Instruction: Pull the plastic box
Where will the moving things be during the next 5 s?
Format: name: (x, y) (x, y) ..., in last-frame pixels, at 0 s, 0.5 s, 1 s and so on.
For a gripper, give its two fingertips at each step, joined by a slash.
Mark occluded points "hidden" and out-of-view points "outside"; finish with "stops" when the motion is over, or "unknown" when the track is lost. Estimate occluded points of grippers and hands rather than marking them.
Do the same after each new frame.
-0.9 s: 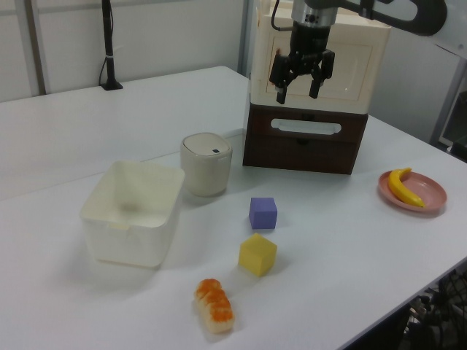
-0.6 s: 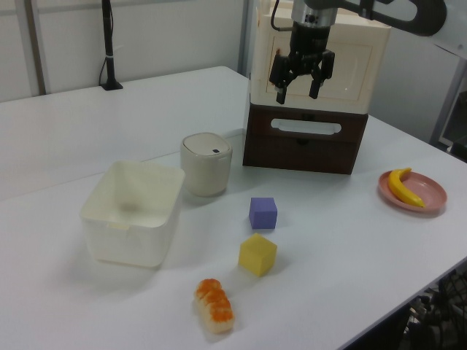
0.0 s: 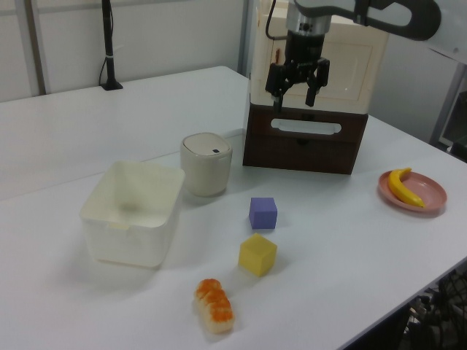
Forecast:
white plastic box: (133, 214) (133, 214) (133, 214) (133, 214) (133, 214) (133, 214) (133, 214) (133, 214) (131, 215) (138, 214) (155, 213)
gripper: (308, 107)/(278, 112) (309, 118)/(279, 124) (308, 120)/(283, 127) (301, 124)/(273, 132) (296, 126)/(259, 125) (252, 155)/(215, 149) (206, 189)/(172, 182) (192, 207)/(165, 202) (176, 206)/(174, 206) (183, 208)/(181, 208) (200, 204)/(198, 204)

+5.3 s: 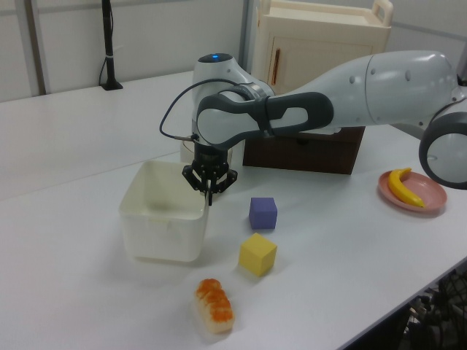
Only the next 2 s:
white plastic box: (166, 211) (172, 213) (177, 215) stops
gripper: (209, 204)/(208, 203) (217, 204)/(216, 204) (225, 208)/(218, 208) (240, 206)/(207, 204) (252, 183)/(215, 182)

